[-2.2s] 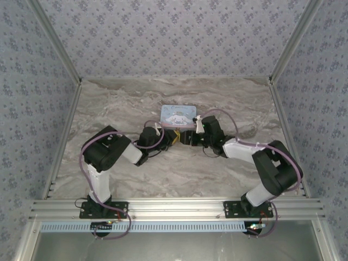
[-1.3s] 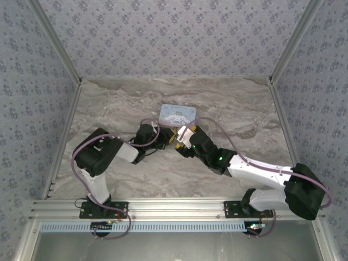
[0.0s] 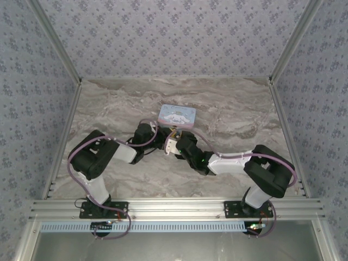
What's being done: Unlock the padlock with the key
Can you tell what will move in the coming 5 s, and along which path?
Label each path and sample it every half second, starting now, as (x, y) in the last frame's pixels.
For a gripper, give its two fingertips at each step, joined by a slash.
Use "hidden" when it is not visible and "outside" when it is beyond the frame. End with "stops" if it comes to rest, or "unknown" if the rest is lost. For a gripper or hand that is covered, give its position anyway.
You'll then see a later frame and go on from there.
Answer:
small teal padlock: (175, 134) (175, 134) (175, 134) (175, 134) hidden hidden hidden (172, 136) (171, 138) (170, 140) hidden
robot's left gripper: (175, 133)/(175, 133) (174, 134)/(174, 133) (174, 134)/(175, 133) (174, 134)/(174, 133) (174, 134)/(174, 133) (174, 134)/(174, 133) (174, 135)/(174, 134) (173, 135)/(173, 135) (169, 135)/(170, 134) (167, 141)/(167, 140) (169, 143)/(171, 142)
robot's right gripper: (179, 145)/(183, 133) (179, 141)/(181, 134) (178, 140)/(180, 135) (177, 137)/(177, 137) (177, 137)/(177, 137) (177, 137)/(177, 137) (177, 140)/(180, 136) (179, 144)/(185, 136) (186, 138)/(198, 131) (190, 127)/(204, 129) (188, 129)/(200, 133)

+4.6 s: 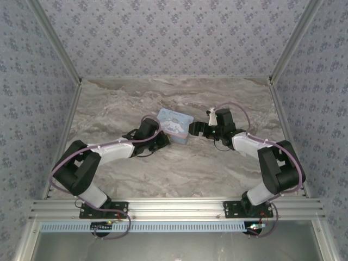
small teal padlock: (170, 140) hidden hidden (171, 141) (171, 141) (174, 143) (177, 145) hidden hidden (177, 143) (177, 143)
small silver key: hidden hidden (173, 146) (173, 146) (173, 146) (176, 148) (179, 150) hidden hidden hidden hidden
robot's left gripper: (167, 141)/(168, 141) (168, 144)/(172, 143) (165, 143)/(173, 141) (144, 127)/(157, 121) (151, 122)/(161, 117) (158, 125)/(166, 120) (156, 135)/(164, 130) (146, 132)/(157, 126) (145, 121)/(156, 116) (147, 126)/(158, 120) (147, 126)/(158, 120)
robot's right gripper: (190, 128)/(203, 131) (188, 128)/(200, 132) (188, 129)/(200, 132) (189, 131)/(203, 132) (186, 128)/(199, 130) (180, 121)/(193, 123) (176, 119)/(188, 118) (185, 124)/(198, 120) (175, 149)/(184, 144) (177, 148)/(183, 145) (177, 147)/(180, 145)

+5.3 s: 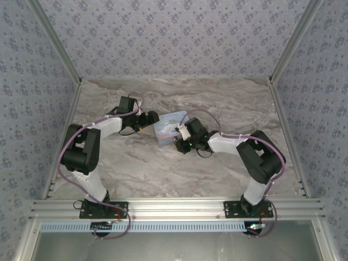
light blue cartoon tin box: (172, 128) (172, 127) (176, 127) (178, 126) (180, 126) (181, 126) (180, 126) (179, 126) (178, 126) (176, 126) (168, 123)
small teal padlock: (177, 143) (179, 142) (186, 140) (189, 139) (191, 138) (192, 137) (193, 136) (194, 133) (196, 129) (199, 131) (194, 140)
small silver key: hidden hidden hidden hidden hidden (193, 143) (193, 141) (194, 138) (196, 134) (199, 136) (195, 145)
robot's left gripper: (147, 126)/(158, 120) (145, 129)/(157, 123) (146, 127)/(159, 124) (156, 125)/(172, 128) (157, 126)/(174, 130) (160, 126)/(176, 132) (160, 127)/(177, 131) (161, 127)/(177, 131) (161, 127)/(177, 131) (156, 128)/(174, 132) (144, 125)/(162, 127)
robot's right gripper: (177, 146)/(180, 145) (182, 144)/(183, 143) (188, 141)/(189, 141) (191, 141)/(192, 141) (193, 140)/(193, 140) (195, 138)/(196, 138) (195, 136)/(196, 136) (195, 133)/(196, 133) (198, 128)/(198, 128) (202, 129)/(203, 129) (195, 140)/(196, 140)

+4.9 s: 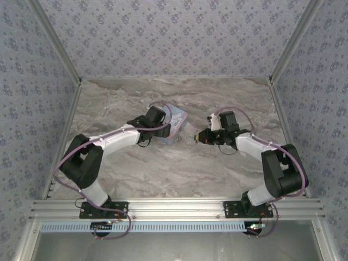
light blue cartoon tin box: (169, 124) (162, 121) (160, 122) (157, 123) stops
small teal padlock: (195, 138) (190, 151) stops
small silver key: (196, 142) (190, 156) stops
robot's left gripper: (147, 126)/(165, 128) (139, 122)/(157, 124) (133, 124)/(151, 125) (128, 124)/(147, 125) (117, 124)/(137, 124) (109, 120)/(129, 118) (95, 118)/(116, 114) (95, 128)/(116, 125) (96, 129)/(117, 127) (100, 130)/(120, 128) (100, 129)/(120, 127)
robot's right gripper: (197, 138)/(198, 138) (192, 151)/(192, 151) (190, 150)/(191, 150) (190, 150)/(193, 150) (191, 150)/(194, 151) (195, 143)/(200, 143) (215, 125)/(224, 126) (241, 131)/(257, 138) (247, 136)/(264, 144) (243, 131)/(261, 136) (228, 128)/(247, 128)

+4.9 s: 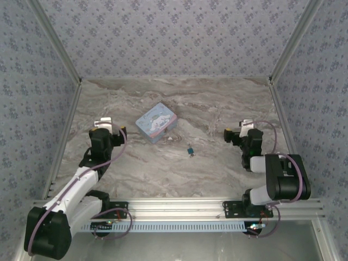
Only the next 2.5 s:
robot's left gripper: (100, 129)/(120, 127) (96, 130)/(117, 127) (94, 134)/(114, 131) (100, 126)/(119, 126) (102, 128)/(121, 128) (98, 125)/(116, 123)
robot's right gripper: (228, 129)/(247, 128) (233, 123)/(251, 124) stops

